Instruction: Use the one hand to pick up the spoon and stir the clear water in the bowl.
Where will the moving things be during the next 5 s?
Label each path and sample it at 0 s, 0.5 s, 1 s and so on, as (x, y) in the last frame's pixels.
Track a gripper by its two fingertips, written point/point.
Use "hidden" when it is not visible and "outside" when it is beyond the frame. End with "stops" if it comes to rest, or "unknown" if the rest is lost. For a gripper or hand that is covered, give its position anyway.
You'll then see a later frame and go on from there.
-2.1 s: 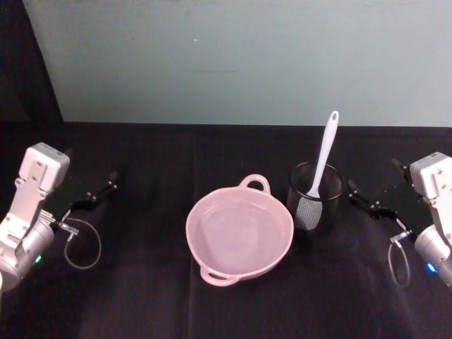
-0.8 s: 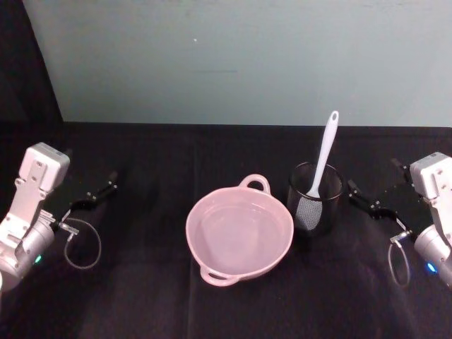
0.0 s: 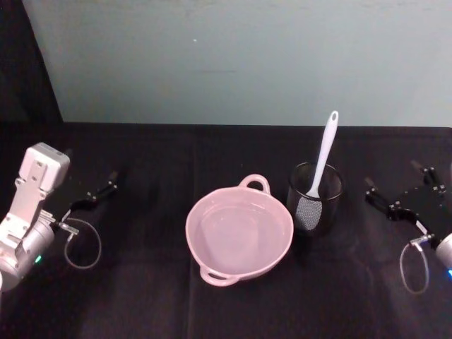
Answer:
white silicone spatula: (319, 175) (319, 175) (319, 175) (319, 175) (319, 175) (318, 175) (318, 176) (318, 173) (320, 151) (323, 121) (324, 111)
robot's right gripper: (368, 185)/(412, 168) (348, 158)/(381, 153) (335, 134)/(354, 143) (322, 125)/(334, 137) (318, 126)/(330, 135) (319, 125)/(329, 132) (321, 125)/(326, 129) (326, 133)/(329, 133) (324, 113)/(328, 111) (325, 76)/(329, 72) (328, 69)/(333, 65)

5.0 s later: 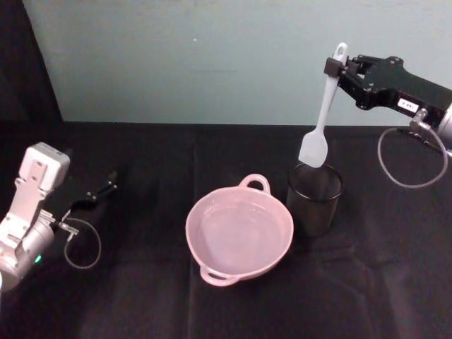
white silicone spatula: (324, 111) (322, 112) (256, 145) (255, 154) (254, 162) (254, 170) (229, 196) (226, 189) (250, 174) (236, 190) (220, 188)
robot's right gripper: (328, 69)/(333, 65) (324, 71)/(328, 67) (256, 109)/(260, 104) (220, 162)/(223, 157) (217, 153)/(220, 149) (247, 138)/(250, 134) (220, 168)/(223, 162) (213, 150)/(216, 145) (247, 136)/(251, 131) (221, 162)/(225, 157) (208, 153)/(212, 148)

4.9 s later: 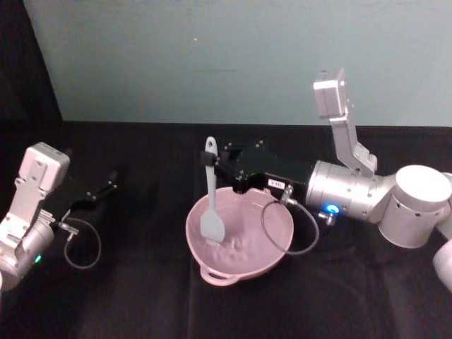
white silicone spatula: (212, 194) (250, 167) (234, 191) (222, 196) (237, 179) (252, 178) (228, 190) (231, 186) (251, 179) (234, 197) (221, 189)
robot's right gripper: (204, 159)/(208, 154) (243, 133)/(246, 129) (243, 156)/(247, 152) (204, 165)/(207, 160) (234, 139)/(238, 135) (257, 144)/(261, 140) (217, 166)/(221, 161) (219, 150)/(223, 146) (258, 139)/(262, 134) (222, 166)/(225, 161) (209, 156)/(213, 152)

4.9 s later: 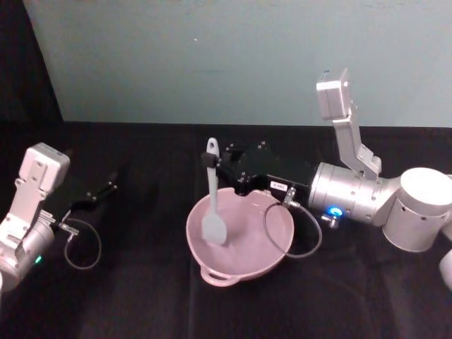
white silicone spatula: (213, 195) (254, 167) (251, 183) (213, 198) (241, 180) (250, 179) (229, 185) (252, 144) (301, 106) (317, 125) (316, 162)
robot's right gripper: (205, 161)/(209, 156) (249, 132)/(253, 128) (243, 149)/(247, 144) (203, 164)/(206, 159) (226, 140)/(230, 136) (251, 143)/(254, 139) (212, 160)/(216, 155) (247, 104)/(252, 100) (316, 53)/(321, 49) (320, 87)/(324, 83) (323, 124)/(327, 122)

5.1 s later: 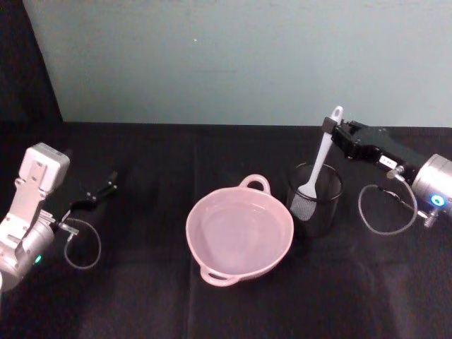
white silicone spatula: (317, 167) (323, 173) (324, 179) (332, 181) stops
robot's right gripper: (326, 126)/(330, 125) (338, 133)/(342, 133) (339, 141)/(345, 140) (339, 147)/(356, 147) (340, 153)/(363, 154) (368, 190)/(399, 178) (369, 178)/(401, 156) (354, 167)/(385, 146) (350, 178)/(382, 158) (361, 167)/(399, 150) (355, 172)/(391, 154)

